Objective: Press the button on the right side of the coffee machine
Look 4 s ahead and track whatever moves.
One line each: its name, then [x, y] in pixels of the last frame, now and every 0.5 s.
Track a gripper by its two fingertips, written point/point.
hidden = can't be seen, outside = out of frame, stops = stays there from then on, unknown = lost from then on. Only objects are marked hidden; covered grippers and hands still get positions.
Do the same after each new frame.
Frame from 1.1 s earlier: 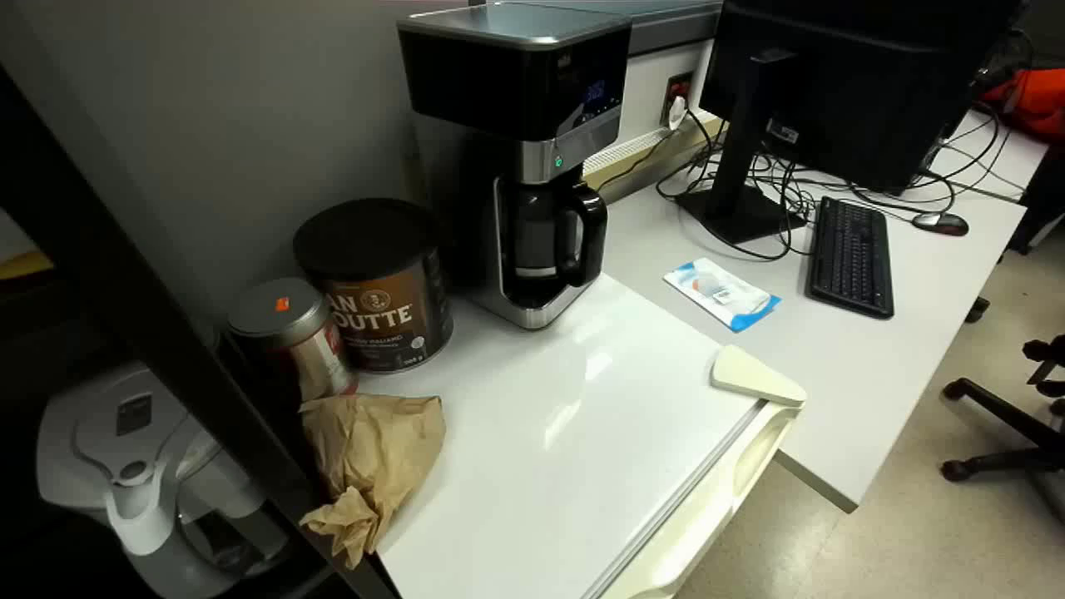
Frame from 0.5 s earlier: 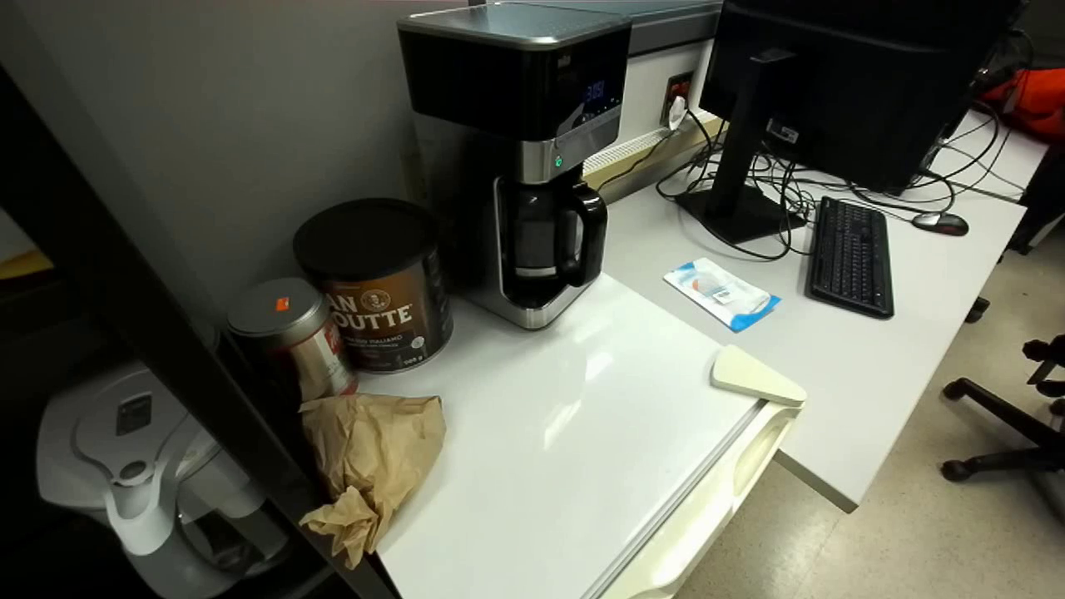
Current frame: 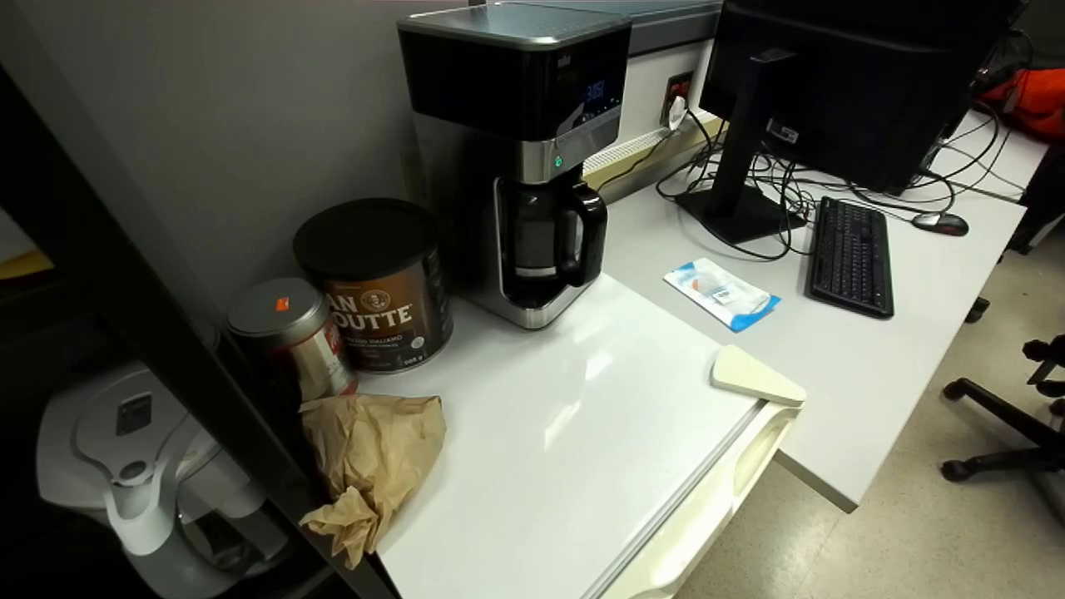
gripper: outside outside [974, 21]/[967, 45] [830, 51]/[830, 52] [742, 75]/[741, 76] [682, 94]/[682, 95] [630, 112]/[630, 113] [614, 128]/[614, 128] [614, 134]/[614, 134]

